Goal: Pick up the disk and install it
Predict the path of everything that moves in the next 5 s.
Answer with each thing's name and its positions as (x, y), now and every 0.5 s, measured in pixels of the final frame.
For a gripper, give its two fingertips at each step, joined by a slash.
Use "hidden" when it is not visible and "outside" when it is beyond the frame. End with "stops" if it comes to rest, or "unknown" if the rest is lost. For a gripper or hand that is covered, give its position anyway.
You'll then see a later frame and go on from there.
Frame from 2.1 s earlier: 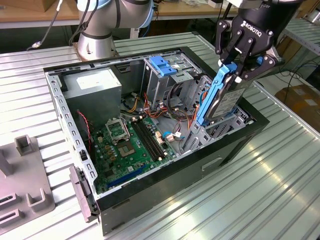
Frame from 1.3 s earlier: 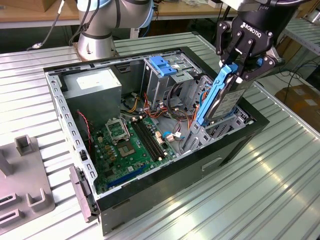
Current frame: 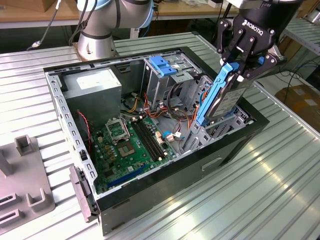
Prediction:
hard disk in blue caddy: (229, 91) (229, 91) (229, 91) (229, 92) (228, 94) (225, 99) (223, 104) (220, 108) (217, 112) (215, 115) (214, 118)
gripper: (222, 77)/(231, 86) (223, 77)/(232, 86) (223, 77)/(232, 86) (223, 78)/(233, 86) (223, 78)/(232, 87) (220, 86)/(228, 95) (218, 91)/(226, 99) (215, 96)/(223, 104) (213, 101)/(220, 109) (211, 105)/(218, 113) (209, 108)/(217, 116)

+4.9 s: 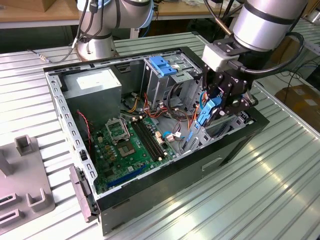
hard disk in blue caddy: (214, 118) (212, 121) (206, 130) stops
gripper: (209, 108)/(217, 116) (209, 108)/(217, 116) (209, 108)/(217, 117) (209, 107)/(218, 117) (211, 110)/(215, 114) (213, 112)/(213, 112) (213, 112)/(213, 112) (213, 112)/(213, 112) (213, 112)/(213, 112) (215, 112)/(215, 112) (218, 111)/(218, 111)

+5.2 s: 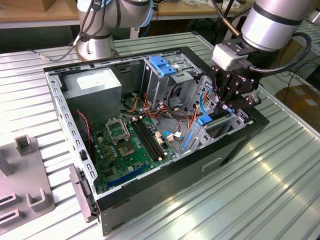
gripper: (219, 110)/(219, 110) (221, 109)/(221, 109) (222, 109)/(222, 109) (225, 107)/(225, 107) (226, 105)/(226, 105) (227, 102)/(227, 102) (228, 100)/(228, 100) (228, 100)/(228, 100) (229, 98)/(229, 98) (231, 95)/(231, 95) (232, 93)/(232, 93)

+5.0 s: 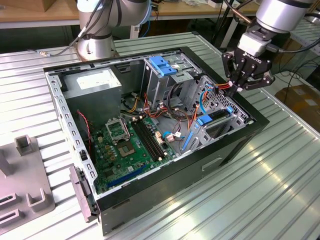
gripper: (232, 93)/(232, 93) (232, 93)/(232, 93) (231, 90)/(231, 90) (230, 88)/(230, 88) (230, 86)/(230, 86) (230, 84)/(230, 84) (231, 82)/(231, 82) (231, 82)/(231, 82) (232, 81)/(232, 81) (230, 80)/(236, 82) (229, 80)/(237, 81)

